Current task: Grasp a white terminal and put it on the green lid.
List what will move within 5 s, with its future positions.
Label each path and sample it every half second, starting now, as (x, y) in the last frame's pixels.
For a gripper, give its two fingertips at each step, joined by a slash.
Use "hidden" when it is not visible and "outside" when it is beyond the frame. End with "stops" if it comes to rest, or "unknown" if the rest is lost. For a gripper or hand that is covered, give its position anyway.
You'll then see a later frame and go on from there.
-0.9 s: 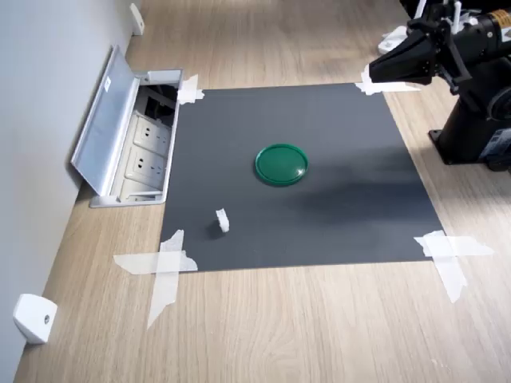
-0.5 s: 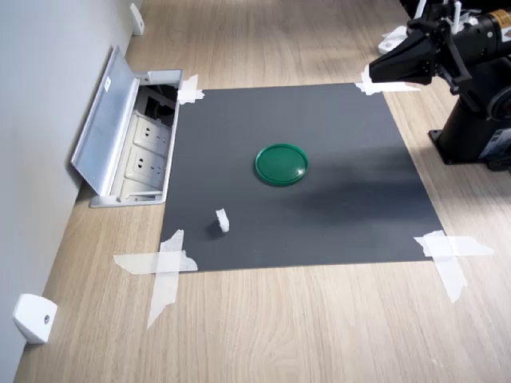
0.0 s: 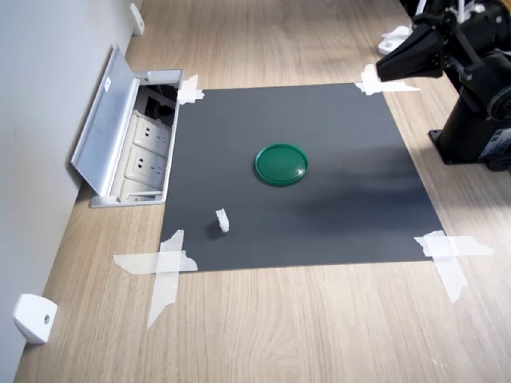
white terminal: (223, 220) (223, 220) (223, 220) (223, 220) (223, 220) (223, 220) (223, 220) (223, 220) (223, 220) (224, 220) (228, 160)
gripper: (382, 73)/(382, 73) (355, 10)/(355, 10) (300, 42)/(300, 42) (275, 104)/(239, 84) (247, 175)/(206, 147) (233, 200)/(201, 170) (242, 219)/(215, 189) (236, 231)/(214, 201) (235, 236)/(215, 208) (231, 227)/(220, 214) (239, 170)/(221, 157)

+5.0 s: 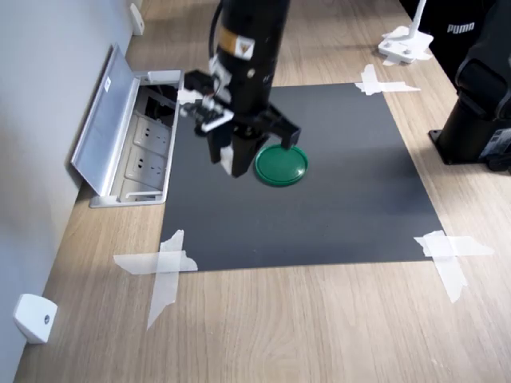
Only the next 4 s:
white terminal: (228, 160) (256, 128) (286, 121) (284, 143) (284, 152) stops
gripper: (239, 170)/(221, 157) (266, 135)/(248, 124) (294, 129)/(277, 121) (293, 150)/(277, 141) (292, 160)/(277, 151) (290, 157)/(267, 143) (292, 87)/(272, 63) outside (370, 41)/(370, 41)

